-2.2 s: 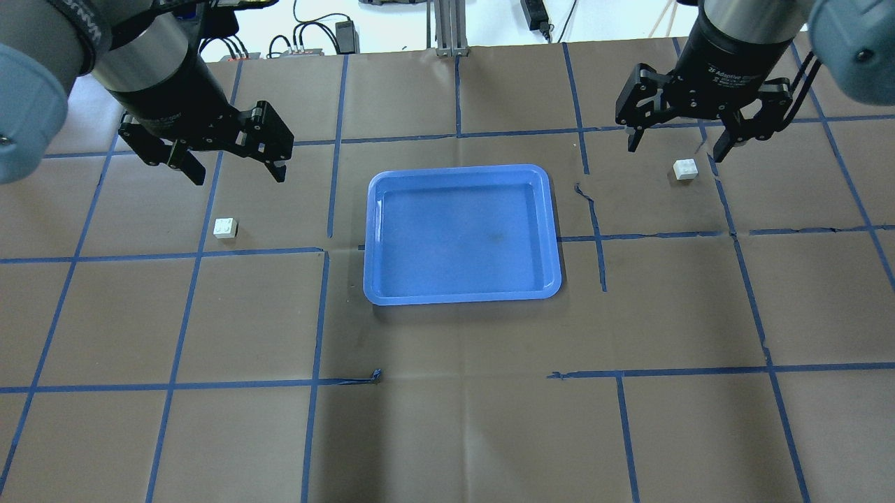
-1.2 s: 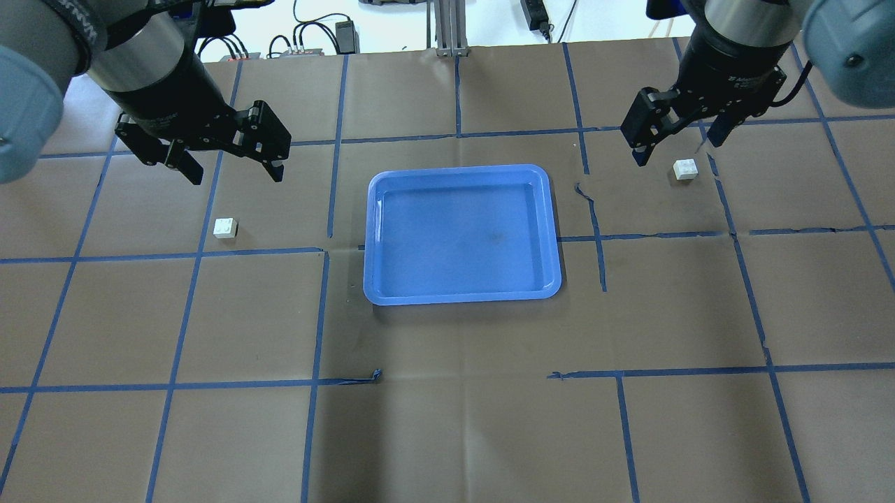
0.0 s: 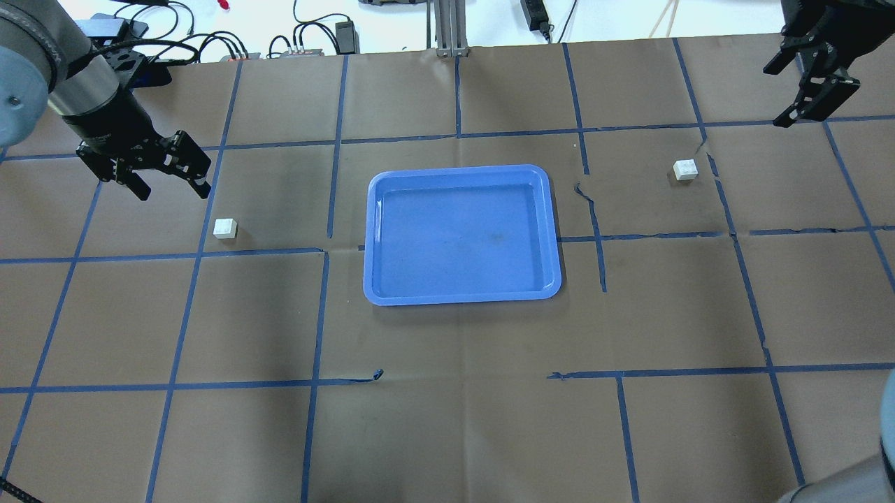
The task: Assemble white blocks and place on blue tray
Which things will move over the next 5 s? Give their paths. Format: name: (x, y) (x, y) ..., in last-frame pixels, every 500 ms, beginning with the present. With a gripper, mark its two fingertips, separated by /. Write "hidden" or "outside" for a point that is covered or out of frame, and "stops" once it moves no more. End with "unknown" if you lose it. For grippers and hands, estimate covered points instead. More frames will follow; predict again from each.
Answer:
small white block: (225, 228) (225, 228) (225, 228) (225, 228) (225, 228) (239, 216) (286, 203) (385, 198) (437, 223) (457, 240) (460, 245)
small white block: (685, 169) (685, 169) (685, 169) (685, 169) (685, 169) (685, 169) (686, 168) (687, 166) (689, 156) (676, 171) (666, 186)
robot's left gripper: (152, 196)/(207, 194) (185, 207)/(232, 205) (196, 222)/(241, 222) (202, 229)/(240, 229) (219, 236)/(237, 236) (218, 223)/(236, 224) (274, 207)/(291, 211) (368, 200)/(382, 209) (429, 218)/(436, 233) (449, 237)/(453, 253) (451, 243)/(455, 259)
robot's right gripper: (779, 123)/(770, 74) (762, 114)/(742, 70) (732, 147)/(711, 106) (714, 179)/(694, 140) (704, 178)/(689, 139) (699, 185)/(684, 147) (691, 182)/(682, 157) (689, 175)/(684, 160) (695, 161)/(690, 145) (675, 183)/(671, 165) (661, 208)/(658, 189)

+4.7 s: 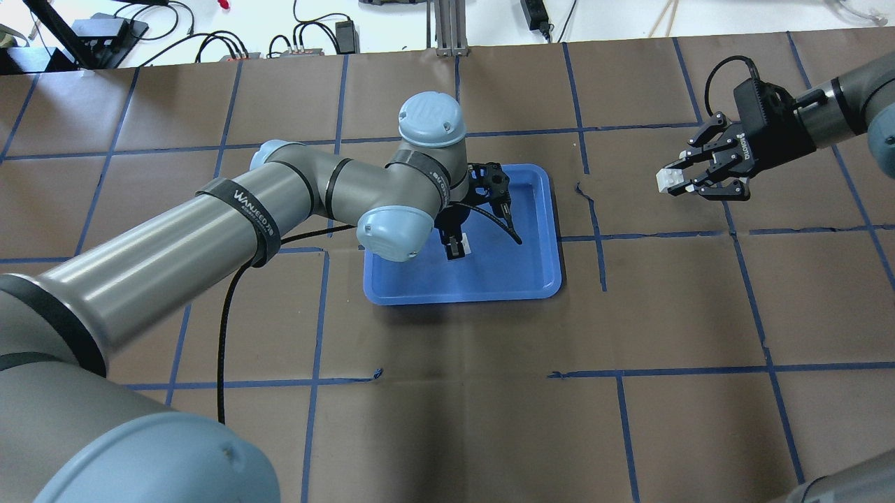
small white block: (670, 179) (664, 190) (659, 202) (633, 209) (596, 214) (556, 219) (520, 227) (494, 236) (487, 242) (480, 246) (477, 247)
robot's left gripper: (450, 240)/(454, 256) (451, 242)/(455, 260) (448, 228)/(455, 263) (429, 194)/(442, 234) (360, 164)/(394, 197) (301, 172)/(361, 188) (281, 185)/(351, 190) (272, 188)/(343, 191) (264, 192)/(335, 196) (255, 191)/(327, 193) (254, 191)/(326, 193)
robot's right gripper: (669, 193)/(665, 174) (659, 213)/(656, 194) (657, 217)/(654, 197) (650, 218)/(648, 199) (603, 224)/(601, 205) (554, 230)/(554, 212) (510, 235)/(511, 218) (492, 247)/(494, 230) (484, 253)/(485, 236) (479, 256)/(480, 239) (476, 257)/(477, 240)

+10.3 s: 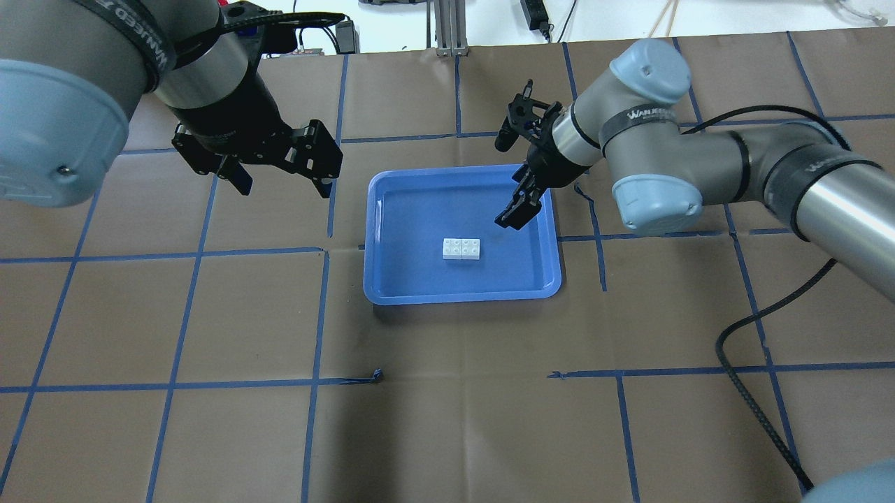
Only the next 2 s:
robot's right gripper: (500, 222)/(518, 183) (573, 162)/(618, 134) (637, 139)/(706, 135) (636, 144)/(714, 147) (634, 149)/(712, 152)

